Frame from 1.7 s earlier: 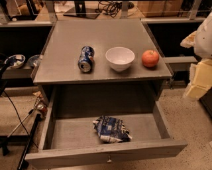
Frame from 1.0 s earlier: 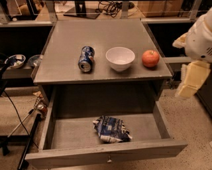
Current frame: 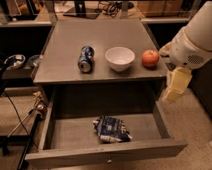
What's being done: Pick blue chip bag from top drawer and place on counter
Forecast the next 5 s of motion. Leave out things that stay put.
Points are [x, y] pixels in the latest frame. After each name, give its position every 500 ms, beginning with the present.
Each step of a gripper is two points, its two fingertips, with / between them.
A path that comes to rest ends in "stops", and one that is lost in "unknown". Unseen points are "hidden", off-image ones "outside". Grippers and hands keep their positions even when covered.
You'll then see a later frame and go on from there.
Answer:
robot gripper: [167, 101]/[159, 52] [158, 110]/[154, 62] [149, 120]/[148, 71] [145, 123]/[146, 77] [140, 126]/[144, 83] [132, 130]/[138, 91] [125, 134]/[132, 96] [119, 138]/[126, 102] [115, 141]/[123, 106] [112, 141]/[120, 108] [109, 140]/[118, 108]

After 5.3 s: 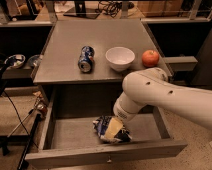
robot gripper: [108, 138]/[117, 108] [105, 142]/[114, 113] [103, 141]/[113, 114] [102, 138]/[111, 112] [102, 138]/[111, 112] [102, 140]/[112, 114] [102, 142]/[112, 115] [102, 142]/[112, 115] [101, 142]/[112, 116] [103, 139]/[111, 120] [106, 134]/[110, 126]

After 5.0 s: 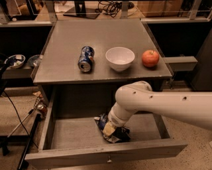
blue chip bag: [112, 129] [112, 129] [113, 128] [115, 126] [116, 123] [115, 118] [111, 110] [106, 107] [99, 101] [91, 92] [85, 85]
robot gripper: [106, 134]/[110, 126] [106, 134]/[109, 127] [107, 132]/[110, 126] [109, 129]/[112, 123] [111, 126]/[114, 120] [110, 121]/[113, 115] [106, 114]/[109, 108] [101, 111]/[105, 104] [95, 105]/[99, 98] [88, 96]/[91, 90] [82, 89]/[85, 83]

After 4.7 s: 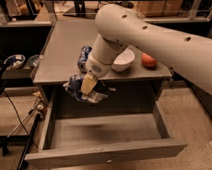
blue chip bag: [88, 89] [83, 83] [80, 78] [78, 74] [76, 67] [73, 62] [70, 58] [65, 55] [56, 40] [56, 41] [57, 45]
robot gripper: [84, 93]/[88, 87] [80, 87]/[83, 81] [78, 83]/[81, 76] [76, 78]/[79, 72] [72, 72]/[75, 66] [70, 66]/[73, 60] [67, 62]/[70, 57] [63, 59]/[66, 53] [54, 44]/[57, 39] [54, 45]/[57, 40] [55, 49]/[58, 44]

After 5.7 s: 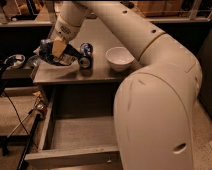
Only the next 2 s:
blue chip bag: [58, 52] [59, 56] [60, 57] stops
robot gripper: [56, 56]/[59, 51] [57, 59]/[60, 54] [58, 61]/[61, 55] stops

